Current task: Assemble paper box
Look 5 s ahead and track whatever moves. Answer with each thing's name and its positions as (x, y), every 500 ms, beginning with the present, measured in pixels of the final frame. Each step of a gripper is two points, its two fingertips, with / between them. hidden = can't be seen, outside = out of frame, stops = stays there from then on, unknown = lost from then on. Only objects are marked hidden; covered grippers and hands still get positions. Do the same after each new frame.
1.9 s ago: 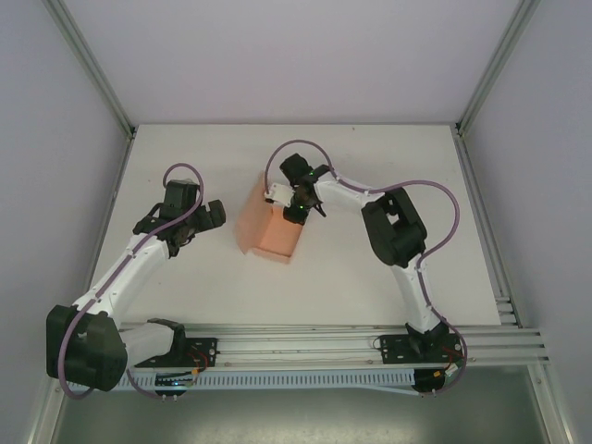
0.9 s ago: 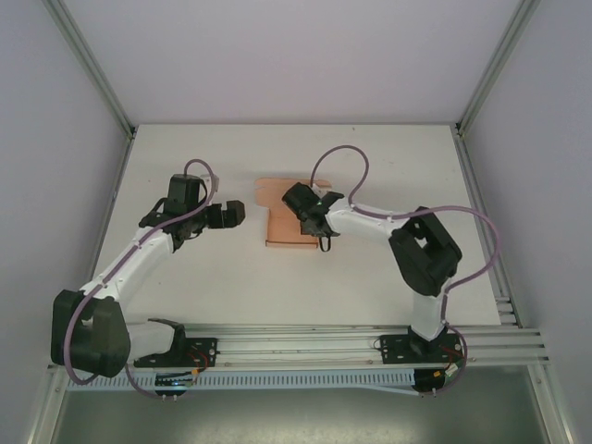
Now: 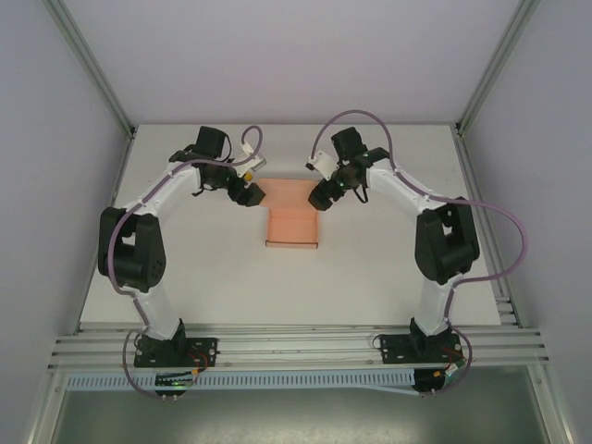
salmon-pink paper box: (292, 211) (295, 210) (297, 208) (297, 195) (302, 185) (303, 187) (303, 192) (302, 204) (302, 217) (300, 225) (300, 226)
robot's left gripper: (253, 177)/(266, 193) (266, 192)/(267, 194) (268, 192)/(268, 192) (273, 175)/(273, 175) (280, 163)/(280, 163) (283, 169)/(283, 169) (286, 179)/(286, 179) (286, 195)/(289, 195) (286, 209)/(292, 209) (272, 221)/(290, 221) (252, 202)/(281, 197)
robot's right gripper: (313, 199)/(327, 179) (320, 202)/(327, 192) (324, 197)/(326, 193) (325, 184)/(325, 184) (324, 175)/(324, 175) (324, 179)/(324, 179) (326, 192)/(327, 192) (327, 198)/(327, 198) (329, 210)/(329, 209) (325, 215)/(325, 215) (326, 216)/(326, 216)

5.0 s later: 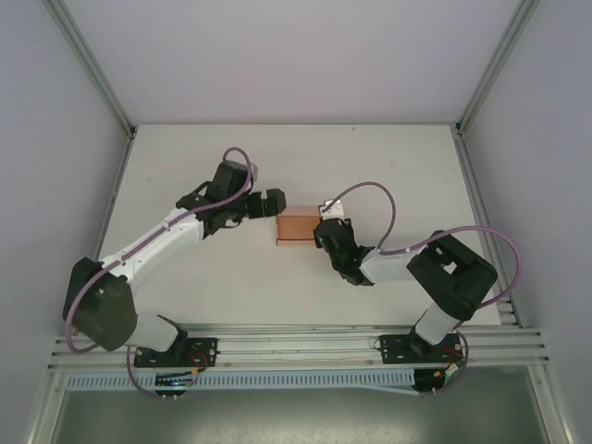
salmon-pink paper box: (300, 226) (300, 226) (300, 227) (301, 228) (302, 230) (303, 231) (303, 231) (300, 227) (303, 222) (326, 205) (336, 198)
robot's left gripper: (252, 202)/(281, 198) (268, 213)/(289, 206) (274, 221)/(288, 215) (273, 226)/(285, 221) (281, 222)/(291, 219) (281, 224)/(285, 222) (280, 227)/(283, 225) (278, 227)/(282, 224) (269, 208)/(288, 206) (305, 185)/(320, 218) (317, 187)/(322, 219)
robot's right gripper: (326, 216)/(326, 216) (325, 216)/(326, 216) (320, 229)/(337, 224) (340, 234)/(373, 228) (335, 210)/(366, 209) (320, 217)/(346, 221) (313, 223)/(336, 231) (309, 218)/(321, 225) (315, 209)/(321, 213) (340, 194)/(346, 202) (346, 193)/(351, 202)

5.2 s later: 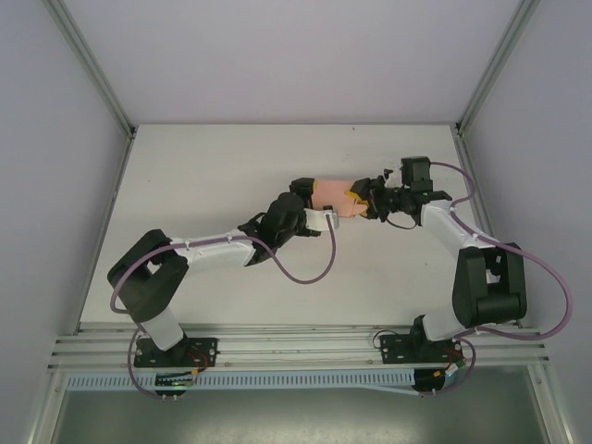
salmon-pink paper box: (337, 198) (333, 195) (329, 200) (304, 237) (297, 237) stops
robot's left gripper: (315, 182)/(321, 212) (316, 186)/(320, 203) (313, 193)/(316, 208) (291, 233)/(293, 247) (288, 230)/(291, 243) (288, 229)/(291, 243) (288, 228)/(291, 241) (290, 226)/(294, 238) (290, 222)/(296, 237) (290, 204)/(304, 231) (265, 216)/(278, 228)
robot's right gripper: (346, 192)/(351, 202) (346, 189)/(350, 200) (348, 181)/(362, 203) (352, 203)/(372, 193) (324, 223)/(335, 209) (323, 219)/(328, 211) (320, 211)/(320, 211) (322, 211)/(322, 211) (324, 216)/(324, 216) stops

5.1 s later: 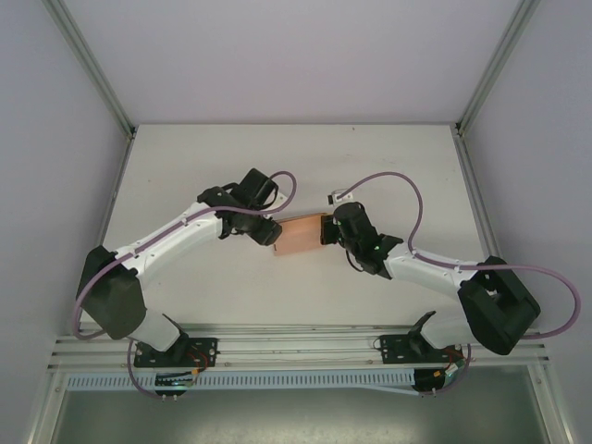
robot's left gripper: (262, 220)/(275, 230) (261, 217)/(271, 225) (269, 224)/(269, 224) (274, 229)/(274, 229) (273, 230)/(273, 230) (272, 230)/(272, 230) (274, 230)/(274, 230) (280, 229)/(280, 229) (281, 228)/(281, 228) (271, 230)/(291, 237) (263, 212)/(295, 217)
robot's right gripper: (324, 216)/(324, 216) (323, 217)/(323, 217) (323, 218)/(323, 218) (323, 225)/(323, 225) (323, 226)/(323, 226) (324, 227)/(324, 227) (324, 228)/(324, 228) (314, 223)/(340, 217) (328, 211)/(354, 211) (330, 219)/(354, 224) (330, 221)/(351, 226)

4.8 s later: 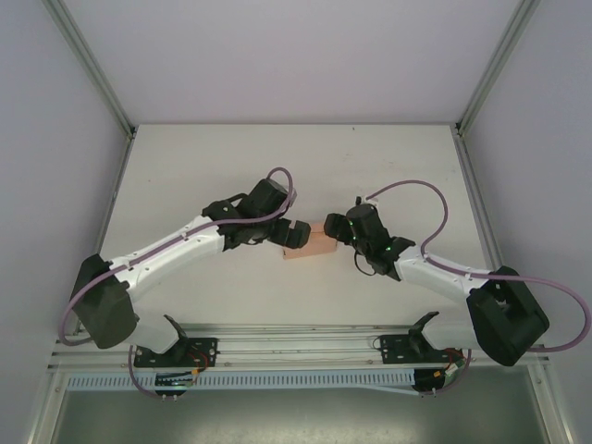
salmon-pink paper box: (309, 241) (309, 241) (310, 241) (311, 240) (311, 239) (312, 238) (313, 238) (313, 237) (313, 237) (312, 228) (312, 209)
robot's left gripper: (273, 220)/(304, 229) (257, 224)/(289, 227) (270, 234)/(290, 234) (285, 234)/(288, 234) (285, 235)/(287, 235) (279, 227)/(297, 228) (265, 197)/(296, 202) (222, 208)/(253, 204) (212, 216)/(244, 212) (208, 219)/(240, 213) (204, 223)/(236, 217)
robot's right gripper: (330, 220)/(352, 225) (330, 221)/(351, 226) (333, 222)/(348, 224) (332, 222)/(337, 221) (333, 220)/(336, 219) (330, 218)/(342, 220) (318, 206)/(341, 196) (309, 235)/(311, 201) (309, 246)/(306, 217) (310, 240)/(309, 226) (312, 219)/(313, 206)

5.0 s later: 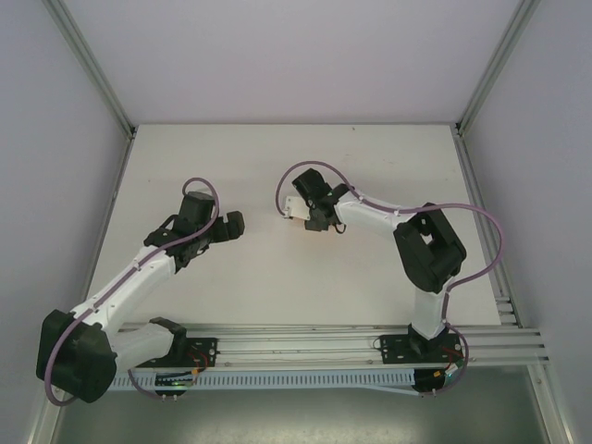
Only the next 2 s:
robot's left gripper: (204, 222)/(236, 217) (202, 223)/(234, 217) (202, 224)/(234, 218) (190, 213)/(222, 206) (162, 214)/(195, 209)
robot's right gripper: (312, 219)/(313, 207) (312, 213)/(314, 195) (311, 234)/(313, 203) (337, 211)/(361, 186) (404, 218)/(437, 220)

